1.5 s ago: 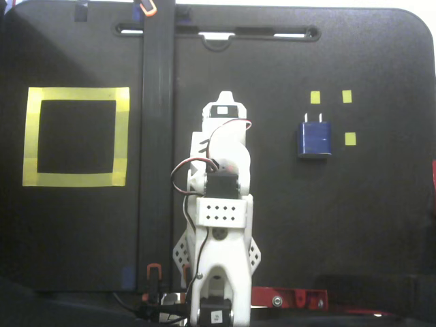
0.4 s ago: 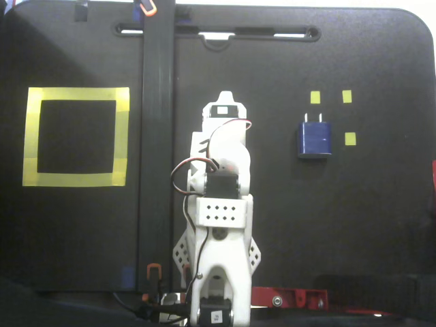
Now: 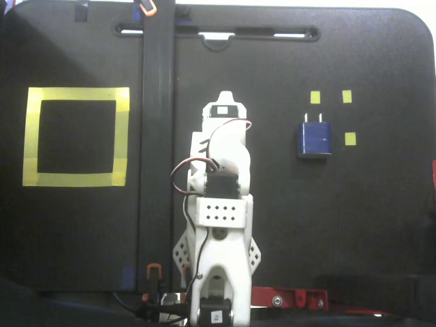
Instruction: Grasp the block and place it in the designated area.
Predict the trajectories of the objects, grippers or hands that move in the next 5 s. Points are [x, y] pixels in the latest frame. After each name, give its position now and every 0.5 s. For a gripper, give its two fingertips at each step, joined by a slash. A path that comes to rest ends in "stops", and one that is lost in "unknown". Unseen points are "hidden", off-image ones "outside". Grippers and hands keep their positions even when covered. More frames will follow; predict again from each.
gripper: [226, 94]/[226, 94] [227, 94]/[227, 94] [228, 82]/[228, 82] [228, 35]/[228, 35] [232, 29]/[232, 29] [290, 44]/[290, 44] [352, 79]/[352, 79] [355, 82]/[355, 82] [356, 71]/[356, 71] [340, 91]/[340, 91] [324, 107]/[324, 107]

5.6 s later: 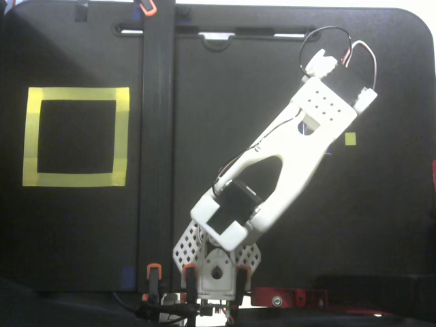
gripper: [327, 123]/[327, 123] [337, 121]/[337, 121] [344, 117]/[344, 117] [331, 119]/[331, 119] [335, 119]/[322, 118] [344, 118]/[292, 119] [347, 124]/[295, 126] [346, 129]/[297, 130] [341, 137]/[293, 138] [339, 139]/[293, 140] [338, 140]/[291, 141]

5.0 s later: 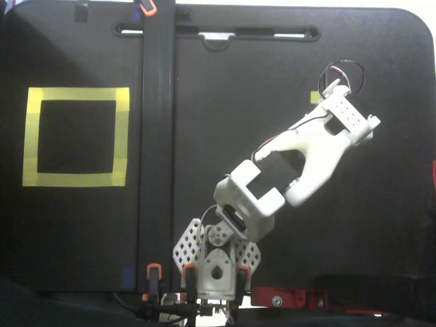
blue USB charger block: hidden hidden hidden hidden hidden hidden hidden hidden [184, 69] [137, 87] [104, 104]
gripper: [338, 140]/[291, 141] [334, 141]/[303, 142] [334, 142]/[303, 142] [339, 137]/[308, 138] [351, 123]/[318, 124] [351, 122]/[317, 122] [328, 102]/[295, 100] [277, 76]/[244, 72] [215, 68]/[182, 64] [156, 79]/[122, 75] [115, 107]/[80, 107]

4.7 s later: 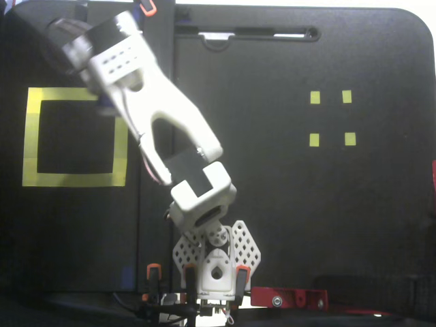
blue USB charger block: [114, 96] [97, 109] [84, 120] [85, 127] [87, 134] stops
gripper: [135, 92]/[100, 89] [110, 112]/[76, 112] [104, 113]/[70, 114] [102, 121]/[70, 123] [105, 133]/[74, 136] [104, 132]/[73, 135] [104, 129]/[55, 134] [105, 130]/[49, 135] [104, 122]/[44, 128] [105, 115]/[41, 119] [106, 106]/[40, 109]

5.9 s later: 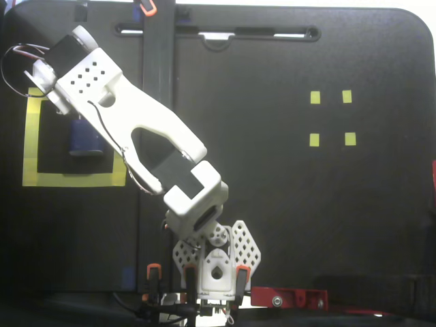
gripper: [106, 108]/[106, 108] [102, 106]/[102, 106] [104, 107]/[104, 107] [111, 97]/[111, 97] [177, 58]/[177, 58] [222, 53]/[222, 53] [229, 49]/[229, 49] [233, 33]/[233, 33] [234, 32]/[234, 32] [236, 41]/[236, 41] [235, 56]/[235, 56]

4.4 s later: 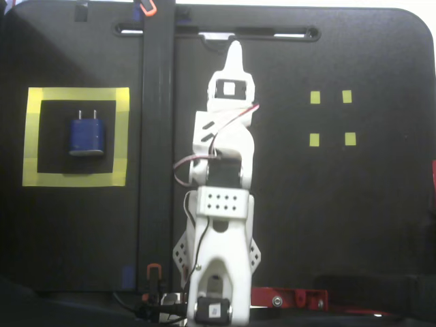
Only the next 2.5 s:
gripper: [236, 38]/[236, 38] [235, 49]/[235, 49] [228, 84]/[228, 84] [225, 94]/[225, 94] stops

